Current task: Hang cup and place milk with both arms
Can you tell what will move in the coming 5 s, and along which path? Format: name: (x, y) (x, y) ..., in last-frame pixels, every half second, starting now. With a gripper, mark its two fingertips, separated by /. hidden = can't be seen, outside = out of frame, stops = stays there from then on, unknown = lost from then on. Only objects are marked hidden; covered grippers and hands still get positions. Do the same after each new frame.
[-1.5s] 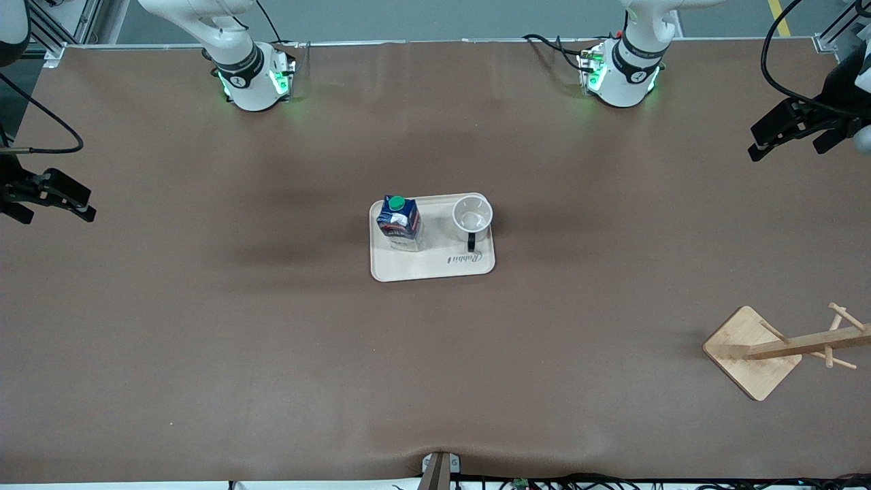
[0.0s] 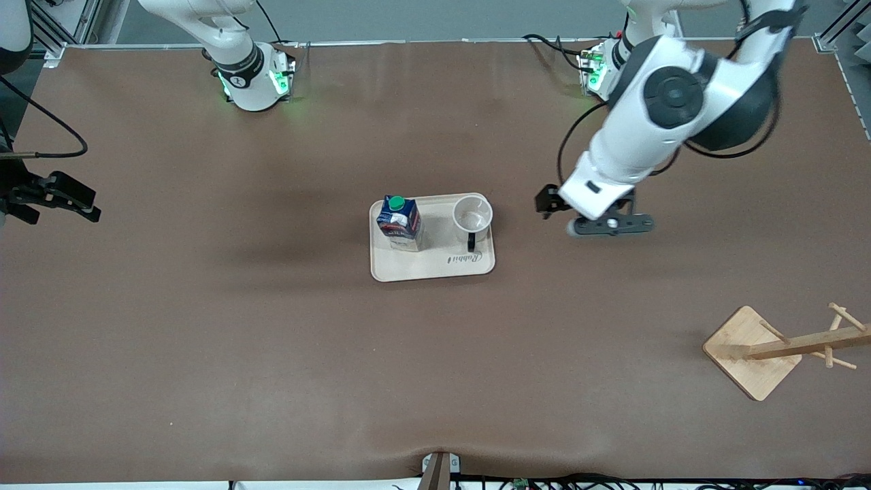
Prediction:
white smiley mug: (472, 218) (472, 218) (472, 218) (516, 225) (589, 238) (662, 250) (738, 256) (800, 256) (815, 273) (822, 285) (824, 292)
blue milk carton: (399, 223) (399, 223) (399, 223) (399, 223) (399, 223) (399, 223) (399, 223) (398, 223) (388, 221) (333, 223) (234, 223)
robot's left gripper: (547, 213)/(592, 211) (483, 213)/(522, 213) (476, 214)/(499, 214) (483, 223)/(486, 223) (529, 233)/(531, 232) (668, 246)/(672, 246) (793, 254)/(797, 255) (840, 251)/(844, 252) (856, 266)/(860, 267) (862, 279)/(865, 280) (859, 282)/outside
robot's right gripper: (39, 219)/(96, 217) (38, 219)/(95, 217) (44, 222)/(100, 220) (73, 234)/(124, 232) (141, 234)/(189, 225) (264, 215)/(308, 211) (339, 198)/(379, 208) (372, 202)/(410, 215) (387, 201)/(412, 210) (323, 203)/(348, 211) (185, 210)/(209, 217)

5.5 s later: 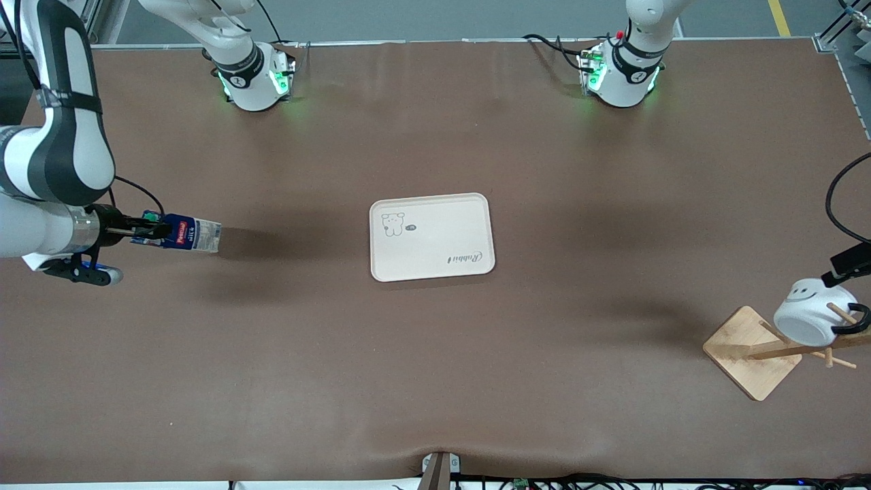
white smiley mug: (817, 313) (811, 331) (812, 327) (812, 328) (816, 316) stops
robot's left gripper: (828, 283)/outside (777, 264)/(824, 255) (765, 250)/(820, 240) (764, 210)/(823, 199) (764, 182)/(822, 172) (754, 178)/(811, 168) (750, 175)/(807, 166) (749, 175)/(806, 166) (751, 175)/(808, 166) (754, 174)/(812, 165) (757, 174)/(815, 164)
robot's right gripper: (146, 222)/(168, 226) (150, 226)/(170, 231) (151, 225)/(172, 230) (128, 230)/(165, 237) (97, 235)/(137, 242) (77, 256)/(121, 257) (27, 234)/(78, 234) outside/(44, 212) (7, 176)/(62, 179) (12, 169)/(69, 170) outside/(54, 168)

